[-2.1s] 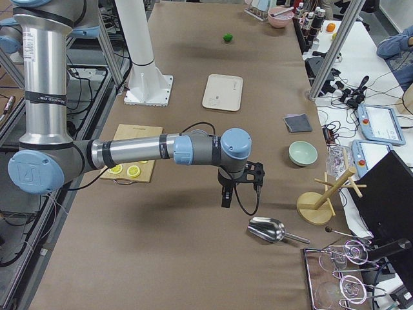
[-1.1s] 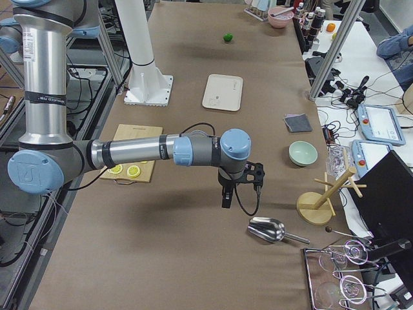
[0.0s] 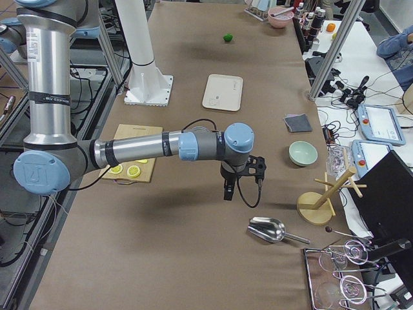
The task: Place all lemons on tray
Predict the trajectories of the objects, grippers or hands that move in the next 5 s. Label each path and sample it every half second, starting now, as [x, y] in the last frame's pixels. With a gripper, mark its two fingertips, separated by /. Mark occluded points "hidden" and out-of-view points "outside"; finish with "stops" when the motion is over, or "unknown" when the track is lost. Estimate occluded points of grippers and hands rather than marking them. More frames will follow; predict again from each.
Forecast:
yellow lemon: hidden hidden [232, 144] [232, 144] [232, 144] [232, 144] [232, 144] [233, 136] [235, 123] [237, 111] hidden
green lime: [228, 37] [228, 37] [228, 37] [228, 37] [228, 38] [228, 38] [227, 36] [228, 42] [230, 52] [232, 63] hidden
right gripper: [227, 200]/[228, 196] [234, 181]/[236, 177] [242, 163]/[244, 158] [242, 152]/[246, 149] [242, 150]/[243, 145] [241, 149]/[238, 142] [241, 150]/[234, 140] [242, 142]/[234, 132] [244, 128]/[235, 120] [246, 115]/[236, 108] [242, 107]/[232, 100]
left gripper: outside outside [227, 38]/[228, 34] [225, 39]/[226, 34] [226, 39]/[227, 35] [227, 40]/[228, 35] [227, 38]/[228, 33] [228, 44]/[229, 39] [230, 55]/[231, 50] [231, 66]/[233, 61] [228, 75]/[230, 70]

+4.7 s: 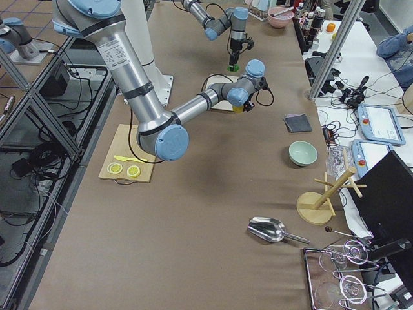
yellow lemon: [238, 107] hidden hidden hidden [227, 101] stops
green lime: [233, 67] hidden hidden hidden [224, 83] stops
right gripper: [247, 110]/[237, 103] [239, 105]/[229, 99] [237, 102]/[226, 96] [243, 103]/[233, 97] [250, 103]/[239, 98] [255, 126]/[247, 122] [254, 149]/[249, 145] [247, 169]/[246, 165] [241, 189]/[243, 184] [238, 196]/[240, 192] [236, 204]/[238, 199]
left gripper: [232, 70]/[234, 65] [226, 78]/[228, 73] [224, 77]/[226, 72] [230, 57]/[232, 53] [237, 38]/[237, 34] outside outside outside outside outside outside

